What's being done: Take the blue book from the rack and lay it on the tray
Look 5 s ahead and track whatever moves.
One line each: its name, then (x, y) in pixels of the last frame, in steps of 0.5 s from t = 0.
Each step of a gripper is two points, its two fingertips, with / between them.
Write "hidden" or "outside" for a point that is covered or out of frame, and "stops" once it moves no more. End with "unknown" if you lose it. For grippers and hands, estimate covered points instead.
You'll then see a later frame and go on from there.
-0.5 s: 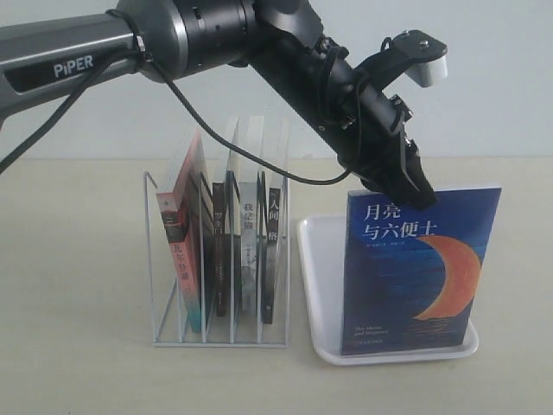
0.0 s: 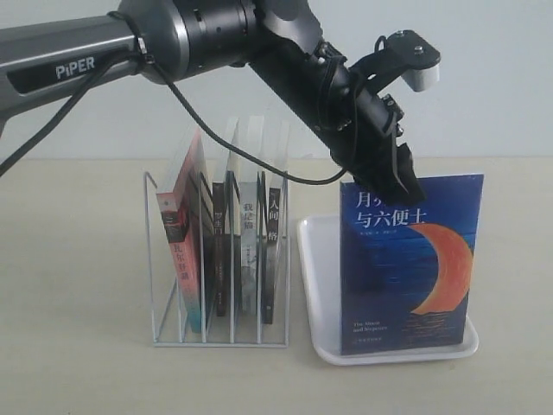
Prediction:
blue book with orange crescent: (408, 263) (394, 261) (380, 260) (374, 259) stops
black robot gripper: (416, 203)/(410, 200) (401, 176)/(407, 153) (385, 148)/(404, 105) (334, 210)/(367, 153) (245, 354)/(311, 297) (194, 413)/(278, 358) (194, 413)/(278, 358) outside outside outside outside

